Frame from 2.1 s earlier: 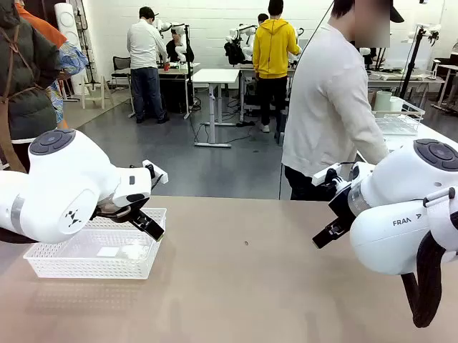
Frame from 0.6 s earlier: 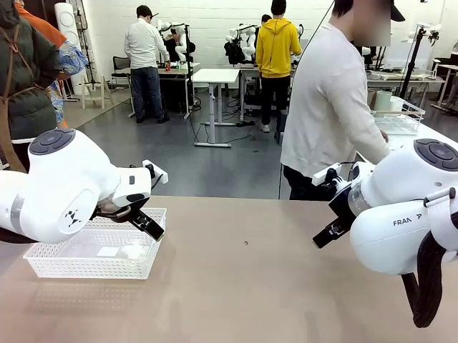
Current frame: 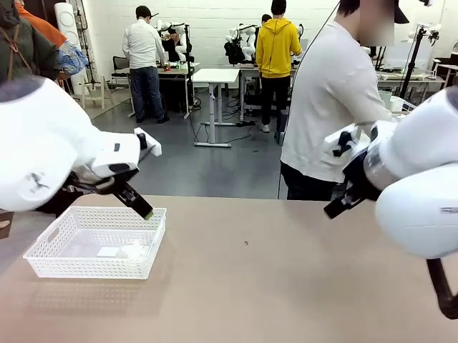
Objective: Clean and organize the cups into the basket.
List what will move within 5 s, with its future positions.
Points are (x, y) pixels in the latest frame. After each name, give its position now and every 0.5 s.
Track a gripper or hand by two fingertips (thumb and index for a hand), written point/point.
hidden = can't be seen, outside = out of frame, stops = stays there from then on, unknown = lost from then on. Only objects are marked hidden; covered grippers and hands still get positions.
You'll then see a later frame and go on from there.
brown cup: hidden hidden hidden hidden hidden (388, 81) (390, 91) (389, 91) hidden hidden hidden
blue towel: hidden hidden hidden hidden (396, 88) (401, 89) (404, 105) (405, 109) (400, 110) (394, 107) (391, 109)
hand on the left: outside outside outside outside (401, 77)/(404, 73) (400, 82)/(403, 77) (397, 95)/(401, 91) (397, 97)/(400, 92) (394, 95)/(395, 90) (390, 91)/(387, 86) (390, 93)/(388, 87)
hand on the right: outside outside outside outside outside (380, 75)/(386, 72) (383, 86)/(391, 83) (385, 86)/(394, 84) (381, 85)/(389, 83) (372, 85)/(379, 82) (372, 86)/(379, 83)
robot's left gripper: (148, 217)/(126, 197) (127, 195)/(105, 172) (131, 186)/(112, 174) (81, 146)/(90, 164) (45, 143)/(47, 178) (9, 139)/(10, 177) (9, 145)/(7, 182) stops
robot's right gripper: (357, 197)/(329, 214) (384, 161)/(348, 185) (376, 170)/(341, 180) (400, 185)/(385, 161) outside/(457, 157) outside outside outside stops

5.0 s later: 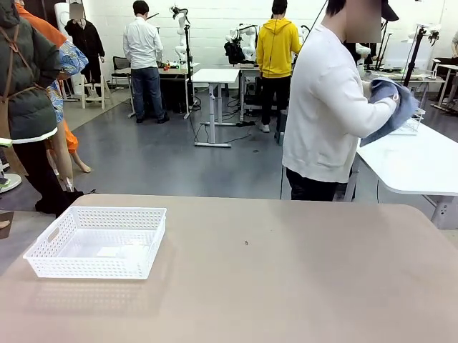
brown cup: hidden (400, 87) (400, 88) (400, 99) (401, 101) hidden (404, 102) (398, 130) (388, 175) (371, 218) (368, 251)
blue towel: (391, 109) (402, 107) (398, 105) (396, 113) (396, 112) (400, 106) (401, 130) (404, 149) (404, 158) stops
hand on the left: (390, 93)/(388, 87) (395, 100)/(404, 96) (395, 98)/(403, 94) (393, 104)/(400, 102) (392, 104)/(401, 103) (395, 104)/(405, 102) (406, 123)/(415, 126) (402, 155)/(410, 163) (383, 185)/(392, 197) (357, 220)/(357, 237) (347, 247)/(338, 271)
hand on the right: (372, 86)/(379, 83) (383, 88)/(392, 84) (388, 91)/(399, 84) (402, 98)/(415, 96) (411, 102)/(424, 110) outside (398, 90)/(404, 104) (396, 106)/(406, 115) (394, 134)/(409, 133) (387, 143)/(405, 140) (384, 144)/(403, 143)

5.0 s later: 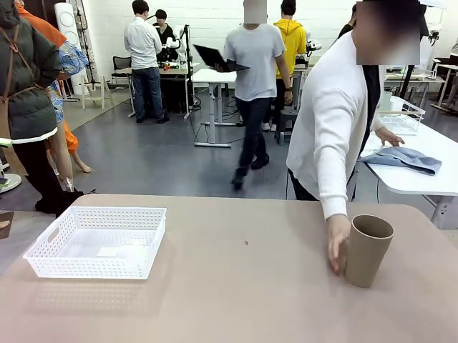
blue towel: (404, 160) (404, 160) (404, 160) (395, 126) (390, 115) (391, 117) (395, 116) (397, 112) (393, 113) (396, 115) (397, 116)
pale green cup: (383, 103) (383, 103) (383, 103) hidden (383, 103) (383, 103) (384, 100) (391, 94) (386, 106) stops
hand on the left: (347, 247)/(338, 271) (412, 171)/(421, 179) (393, 149)/(399, 152) (412, 111)/(418, 108) (400, 105)/(407, 101) (389, 112)/(397, 109) (392, 111)/(401, 108) (393, 107)/(402, 103) (392, 103)/(396, 100) stops
hand on the right: (384, 144)/(403, 143) (381, 145)/(391, 144) (358, 151)/(370, 152) (371, 105)/(381, 101) (377, 92)/(385, 88) (378, 95)/(385, 94) (379, 92)/(387, 93) (384, 85)/(392, 89) (378, 96)/(386, 96) (380, 95)/(389, 96) (380, 94)/(390, 95)
robot's left gripper: (12, 147)/(9, 183) (11, 150)/(8, 185) (14, 169)/outside (14, 177)/outside (7, 192)/outside (10, 193)/outside (11, 199)/outside (14, 213)/outside (17, 213)/outside stops
robot's right gripper: outside outside outside outside outside outside outside outside (436, 241)/(453, 256) (431, 243)/(447, 258) (431, 243)/(447, 258)

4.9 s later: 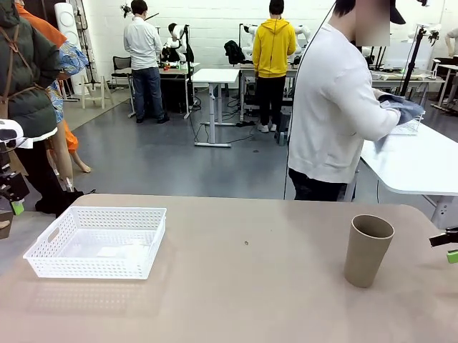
blue towel: (398, 116) (394, 115) (394, 116) (400, 118) (407, 121) (401, 120) (397, 118) (399, 117) (399, 114) stops
pale green cup: (388, 106) hidden (381, 100) (389, 102) (397, 103) (401, 102) (404, 102) (407, 105) (407, 100) (408, 95) (390, 98)
hand on the left: (391, 106)/(395, 102) (389, 104)/(392, 100) (392, 103)/(395, 98) (399, 111)/(404, 105) (405, 119)/(414, 113) (401, 117)/(410, 114) (396, 114)/(405, 115) (395, 115)/(403, 116) (394, 111)/(402, 109) (393, 107)/(401, 102) (392, 94)/(389, 90)
hand on the right: (381, 94)/(391, 95) (376, 96)/(384, 95) outside outside (387, 102)/(409, 91) (387, 101)/(401, 94) (389, 100)/(400, 94) (392, 101)/(408, 93) (389, 100)/(402, 92) (386, 99)/(396, 91) (383, 89)/(402, 86)
robot's left gripper: (17, 213)/outside (28, 216)/outside (40, 225)/(9, 221) (49, 229)/(20, 223) (55, 229)/(25, 224) (66, 236)/(35, 233) stops
robot's right gripper: (431, 243)/(447, 258) (431, 243)/(448, 258) (431, 243)/(448, 258) (431, 243)/(448, 258) (431, 243)/(448, 258) (431, 243)/(448, 258) (431, 243)/(448, 258) (417, 245)/(435, 264) (405, 248)/(424, 272) (389, 244)/(407, 267) (374, 241)/(389, 263)

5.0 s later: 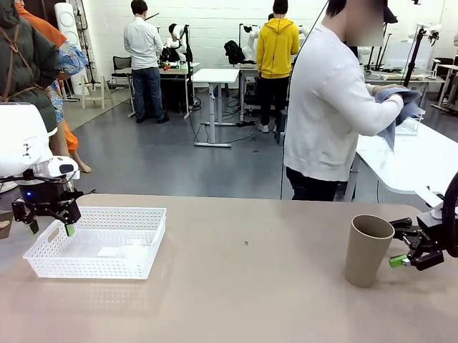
white plastic basket: (99, 243) (99, 243) (99, 243) (99, 243) (99, 243) (99, 243) (99, 243) (98, 243) (109, 243) (144, 244) (176, 243)
brown cup: (368, 251) (368, 251) (367, 250) (364, 249) (361, 247) (359, 245) (359, 245) (359, 245) (364, 229) (386, 187) (395, 170)
blue towel: (396, 112) (389, 119) (389, 125) (389, 124) (389, 123) (392, 119) (405, 109) (400, 109) (400, 117) (395, 114) (393, 116)
pale green cup: (390, 98) hidden hidden hidden hidden hidden (406, 90) (402, 92) (400, 100) stops
hand on the left: (392, 94)/(389, 90) (388, 102)/(392, 100) (391, 106)/(399, 106) (392, 106)/(399, 106) (391, 104)/(398, 105) (391, 104)/(397, 104) (391, 105)/(401, 102) (391, 104)/(400, 101) (396, 116)/(408, 111) (393, 110)/(402, 107) (392, 110)/(401, 108)
hand on the right: (383, 89)/(402, 86) (386, 93)/(396, 94) (383, 98)/(393, 98) (380, 98)/(390, 98) (377, 98)/(387, 97) (376, 98)/(385, 96) (379, 102)/(389, 93) (377, 102)/(389, 94) (387, 98)/(401, 89) (381, 103)/(394, 94) (379, 105)/(392, 96)
robot's left gripper: (68, 235)/(37, 234) (68, 236)/(37, 234) (70, 234)/(38, 233) (70, 234)/(39, 232) (74, 230)/(44, 228) (74, 229)/(51, 228) (66, 231)/(58, 230) (63, 231)/(61, 231) (67, 232)/(65, 232) (100, 231)/(98, 231) (136, 226)/(134, 226)
robot's right gripper: (374, 241)/(389, 263) (376, 241)/(391, 263) (367, 241)/(383, 264) (358, 248)/(376, 271) (347, 252)/(364, 272) (348, 254)/(360, 269) (350, 259)/(354, 264) (351, 261)/(352, 262) (353, 237)/(365, 253) (375, 197)/(385, 211) (390, 170)/(399, 183)

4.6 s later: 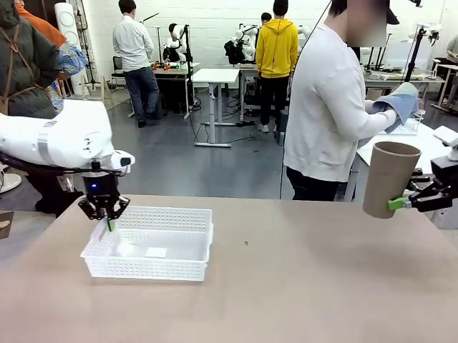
white plastic basket: (151, 244) (182, 242) (213, 241) (244, 240) stops
brown cup: (390, 179) (396, 168) (401, 158) (407, 148) (364, 150) (321, 152) (298, 176) (279, 204) (264, 229) (262, 237) (264, 243)
blue towel: (394, 114) (393, 116) (391, 119) (390, 121) hidden hidden hidden hidden (384, 141) hidden (376, 136)
robot's left gripper: (108, 230)/(106, 230) (142, 224)/(140, 224) (174, 218)/(172, 218) (195, 222)/(193, 222) stops
robot's right gripper: (378, 192)/(387, 206) (393, 165)/(400, 178) (395, 163)/(402, 175) (395, 163)/(402, 175) (395, 163)/(402, 175) (341, 158)/(346, 169) (279, 198)/(284, 207) (278, 218)/(286, 227) (276, 233)/(282, 243) (273, 233)/(279, 247) (273, 225)/(279, 239)

